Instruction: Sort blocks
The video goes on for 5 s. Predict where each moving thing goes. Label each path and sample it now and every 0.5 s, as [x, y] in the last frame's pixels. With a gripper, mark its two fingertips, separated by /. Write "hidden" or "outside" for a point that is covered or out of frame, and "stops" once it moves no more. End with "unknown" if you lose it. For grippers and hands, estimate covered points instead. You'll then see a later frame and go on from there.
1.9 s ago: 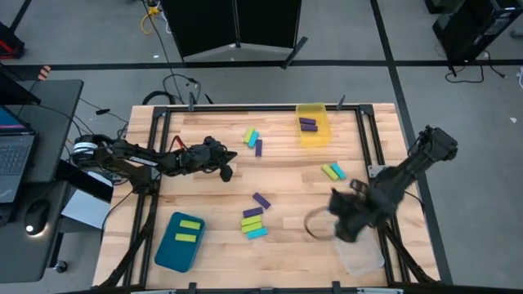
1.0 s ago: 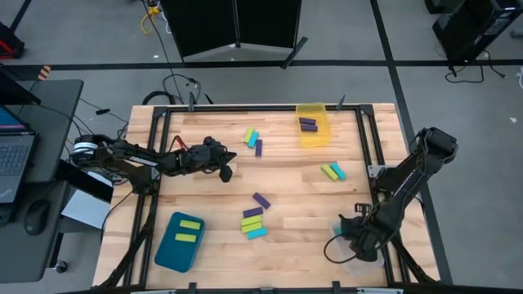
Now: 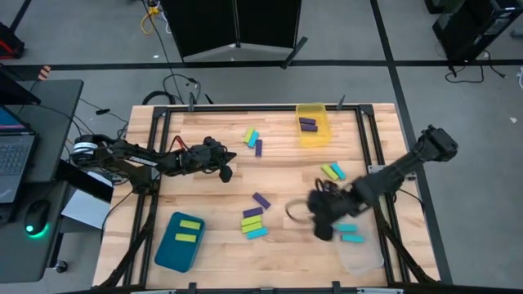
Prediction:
robot's left gripper: [236, 154]/[236, 154] [236, 154]/[237, 154] [237, 155]/[237, 155] [241, 180]/[241, 180] [242, 186]/[242, 187] stops
robot's right gripper: [310, 219]/[312, 208] [269, 195]/[273, 185] [258, 198]/[264, 188] [258, 200]/[263, 190] [260, 197]/[264, 189] [259, 190]/[261, 185] [281, 159]/[282, 153] [300, 131]/[300, 125] [307, 138]/[307, 133] stops

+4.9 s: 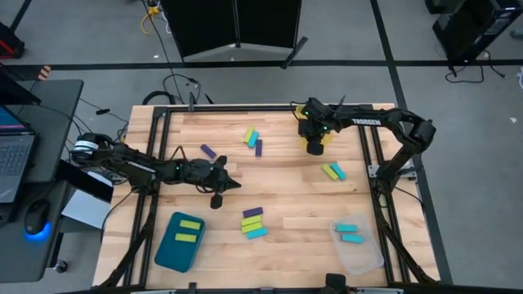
robot's left gripper: [241, 186]/[241, 187] [241, 186]/[241, 187] [241, 185]/[241, 186] [242, 196]/[242, 196] [235, 185]/[235, 186] [239, 164]/[239, 164] [243, 146]/[246, 149] [244, 136]/[248, 139] [245, 136]/[250, 140] [244, 136]/[247, 140] [239, 134]/[242, 138]
robot's right gripper: [306, 140]/[306, 134] [306, 140]/[307, 133] [304, 133]/[305, 130] [286, 156]/[286, 155] [283, 180]/[283, 180] [284, 179]/[284, 179] [282, 177]/[282, 176] [277, 177]/[277, 176] stops

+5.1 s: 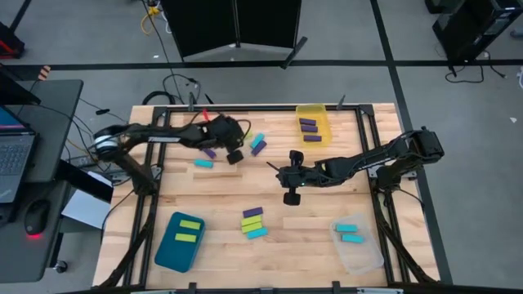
lime green block: [244, 140] [219, 184] [196, 225] [191, 231] stops
robot's left gripper: [237, 137]/[239, 142] [215, 180]/[214, 186] [190, 221]/[189, 227] [185, 228]/[184, 234] [187, 227]/[185, 232] [185, 224]/[182, 235] [192, 218]/[191, 223] [225, 207]/[225, 208] [236, 217]/[235, 222] [246, 217]/[245, 224] [248, 209]/[248, 216]

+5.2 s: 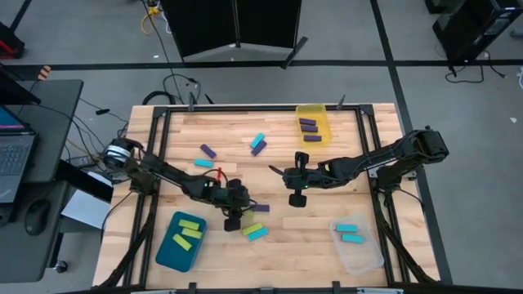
lime green block: [247, 214] [273, 221] [273, 221] [273, 221] [274, 221] [277, 221] [277, 219] [275, 215] [258, 214] [224, 216] [202, 228]
robot's left gripper: [247, 207]/[247, 214] [253, 209]/[253, 216] [263, 214]/[260, 221] [272, 219]/[268, 224] [277, 214]/[271, 224] [279, 212]/[273, 221] [280, 214]/[275, 222] [275, 210]/[272, 215] [259, 208]/[256, 213] [223, 211]/[221, 217] [190, 229]/[187, 235]
robot's right gripper: [283, 179]/[283, 178] [283, 179]/[283, 178] [284, 184]/[284, 184] [300, 184]/[300, 184] [303, 184]/[303, 183] [303, 184]/[303, 183] [303, 184]/[303, 183] [303, 183]/[303, 182] [298, 176]/[298, 175] [287, 172]/[287, 171] [286, 171]/[286, 170]

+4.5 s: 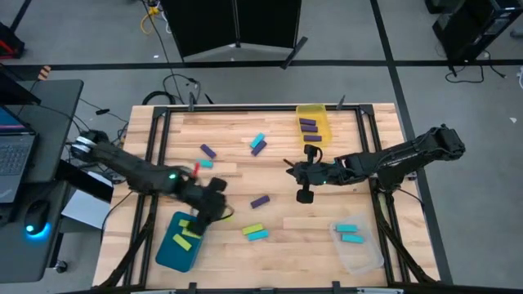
lime green block: [224, 216] [202, 228] [183, 240] [179, 249] [177, 251] stops
robot's left gripper: [223, 211]/[221, 217] [190, 229]/[187, 235] [183, 236]/[180, 242] [177, 244]/[175, 250] [179, 246]/[174, 257] [178, 239]/[176, 246] [198, 232]/[198, 232] [219, 216]/[219, 216] [230, 198]/[230, 198] stops
robot's right gripper: [287, 172]/[287, 171] [286, 171]/[286, 170] [286, 169]/[286, 169] [286, 168]/[286, 168] [286, 168]/[286, 168] [287, 174]/[287, 172] [310, 174]/[310, 173] [320, 165]/[322, 163] [334, 170]/[338, 166] [334, 171]/[338, 168] [335, 165]/[337, 162]

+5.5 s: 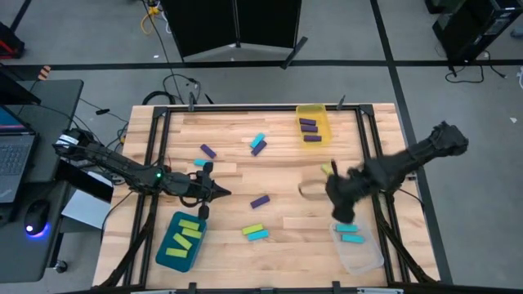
robot's left gripper: [231, 193]/[231, 193] [231, 196]/[231, 196] [232, 194]/[232, 194] [232, 194]/[232, 194] [232, 190]/[232, 190] [238, 181]/[238, 181] [249, 177]/[249, 177] [261, 176]/[261, 177] [269, 174]/[269, 174] [273, 169]/[273, 170] [277, 168]/[277, 168]
robot's right gripper: [340, 205]/[341, 201] [359, 246]/[359, 243] [355, 252]/[355, 248] [352, 255]/[353, 248] [358, 250]/[359, 243] [349, 235]/[350, 234] [306, 203]/[306, 202] [265, 179]/[265, 178] [261, 180]/[261, 179] stops

